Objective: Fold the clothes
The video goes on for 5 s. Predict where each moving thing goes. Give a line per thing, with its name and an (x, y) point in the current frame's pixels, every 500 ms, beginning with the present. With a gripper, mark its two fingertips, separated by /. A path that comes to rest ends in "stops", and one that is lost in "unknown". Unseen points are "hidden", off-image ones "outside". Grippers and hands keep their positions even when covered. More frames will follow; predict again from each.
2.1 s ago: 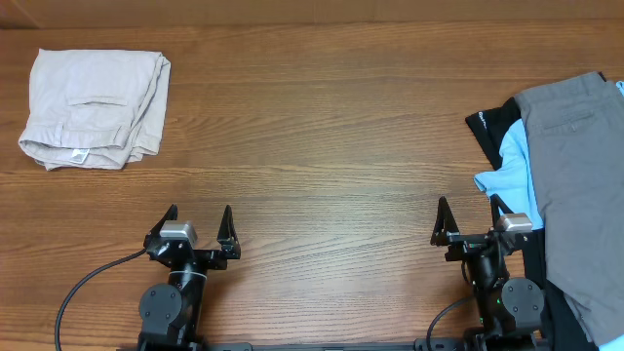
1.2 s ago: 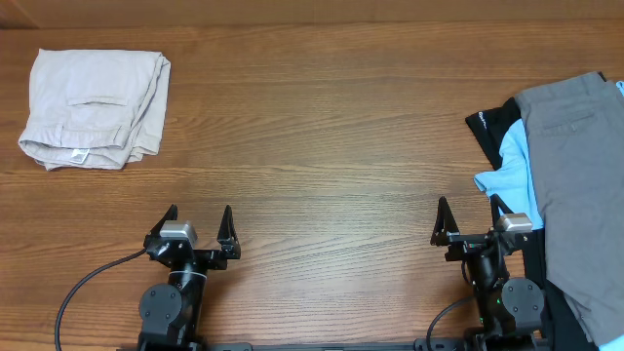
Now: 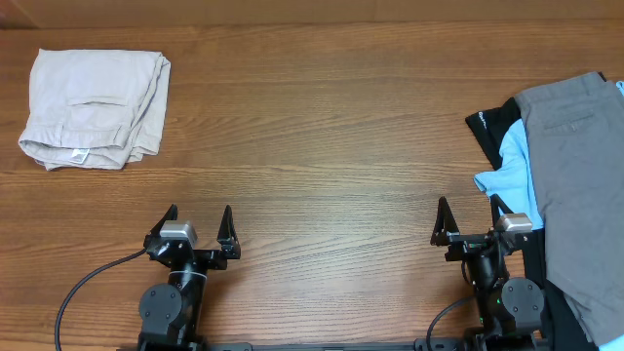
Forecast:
robot's right gripper: (442, 199)/(491, 197) (439, 200)/(488, 196) (442, 202)/(488, 199) (501, 229)/(560, 229) (485, 181)/(546, 198) (476, 172)/(536, 188) (472, 173)/(530, 187) (492, 162)/(547, 182) (512, 121)/(550, 133) (523, 99)/(558, 103) (517, 112)/(550, 113)

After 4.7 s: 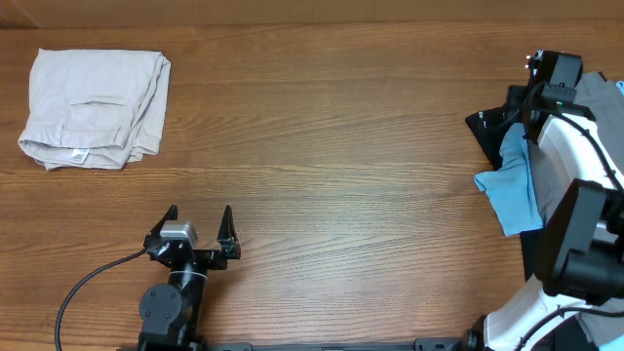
grey shorts: (590, 200) (590, 200) (590, 200) (582, 197) (570, 191) (490, 189) (393, 187) (316, 185) stops
robot's right gripper: (519, 101)/(553, 103) (518, 116)/(551, 117) (528, 116)/(557, 117) (543, 115)/(544, 115) (565, 82)/(565, 83) (328, 91)/(328, 91) (222, 155)/(247, 144) (334, 144)/(382, 140) (378, 184)/(430, 185) (418, 193)/(455, 202) (423, 248)/(423, 248)

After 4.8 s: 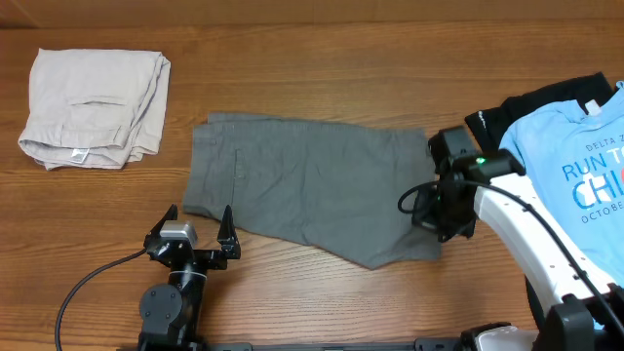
grey shorts: (316, 185) (316, 185) (316, 185) (316, 185) (316, 185) (316, 185) (316, 185) (316, 185) (317, 181) (319, 174) (322, 167)
robot's left gripper: (177, 207)/(227, 207) (177, 207)/(227, 207) (177, 207)/(227, 207) (177, 207)/(227, 207) (182, 205)/(236, 215) (175, 204)/(231, 204) (219, 235)/(219, 235) (229, 239)/(230, 239) (230, 228)/(230, 228) (233, 209)/(236, 208) (234, 201)/(236, 200)
robot's right gripper: (427, 228)/(427, 228) (418, 256)/(418, 256) (414, 246)/(414, 246) (416, 228)/(422, 230) (419, 233)/(426, 235) (419, 237)/(419, 237) (416, 248)/(416, 248) (416, 256)/(416, 256) (415, 261)/(415, 261) (412, 238)/(412, 238) (416, 229)/(416, 229)

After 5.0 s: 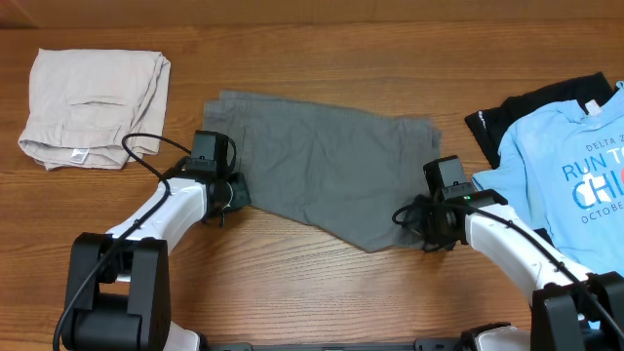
grey shorts: (322, 167) (321, 162) (319, 157) stops
robot's left gripper: (234, 201)/(236, 200) (234, 201)/(237, 200) (234, 201)/(238, 199) (236, 192)/(237, 191) (209, 128)/(229, 123) (170, 80)/(201, 71) (181, 97)/(208, 87) (183, 104)/(211, 93) stops
robot's right gripper: (416, 229)/(416, 229) (417, 250)/(417, 250) (414, 243)/(414, 243) (413, 228)/(415, 229) (406, 158)/(437, 168) (424, 81)/(462, 82) (412, 95)/(441, 86) (409, 105)/(432, 97) (408, 106)/(416, 104) (392, 131)/(393, 131) (379, 133)/(395, 128)

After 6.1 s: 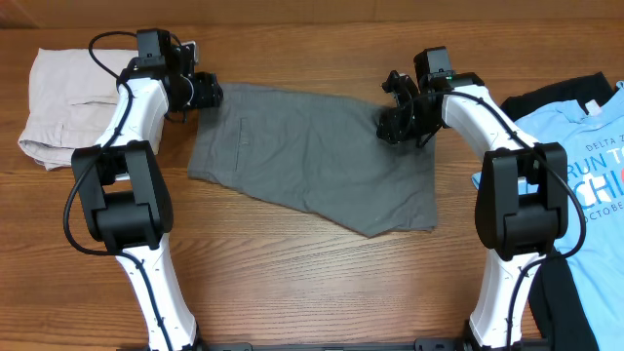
grey shorts: (317, 157) (317, 157) (317, 157) (317, 157) (315, 163) (314, 170) (310, 187) (305, 200) stops
robot's left gripper: (198, 97)/(222, 92) (202, 100)/(223, 96) (213, 98)/(213, 98) (205, 95)/(206, 95) (189, 136)/(190, 136) (182, 194)/(182, 194) (174, 214)/(174, 214) (151, 232)/(194, 222) (209, 165)/(209, 165) (229, 183)/(229, 183) (232, 192)/(232, 192)
robot's right gripper: (380, 135)/(396, 130) (380, 135)/(396, 130) (387, 126)/(387, 126) (400, 124)/(400, 124) (407, 154)/(408, 154) (420, 224)/(420, 224) (412, 273)/(412, 273) (396, 261)/(420, 269) (412, 213)/(416, 214) (411, 238)/(411, 238) (408, 267)/(408, 267)

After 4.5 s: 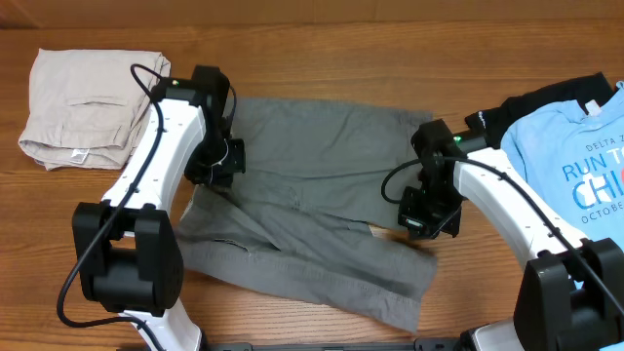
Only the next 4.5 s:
grey shorts: (304, 203) (304, 203) (305, 201) (310, 184) (324, 146) (327, 143) (327, 144) (327, 147) stops
robot's left gripper: (229, 183)/(229, 183) (232, 192)/(232, 192) (233, 195)/(233, 195) (239, 171)/(239, 171) (244, 126)/(244, 126) (218, 103)/(220, 103) (237, 184)/(237, 183) (241, 216)/(242, 216) (228, 192)/(234, 191) (233, 211)/(238, 210)
robot's right gripper: (411, 238)/(411, 238) (408, 267)/(408, 267) (404, 259)/(404, 259) (387, 214)/(387, 214) (413, 152)/(424, 157) (433, 142)/(437, 143) (415, 223)/(415, 223) (417, 244)/(417, 244) (410, 221)/(420, 225) (413, 243)/(424, 248)

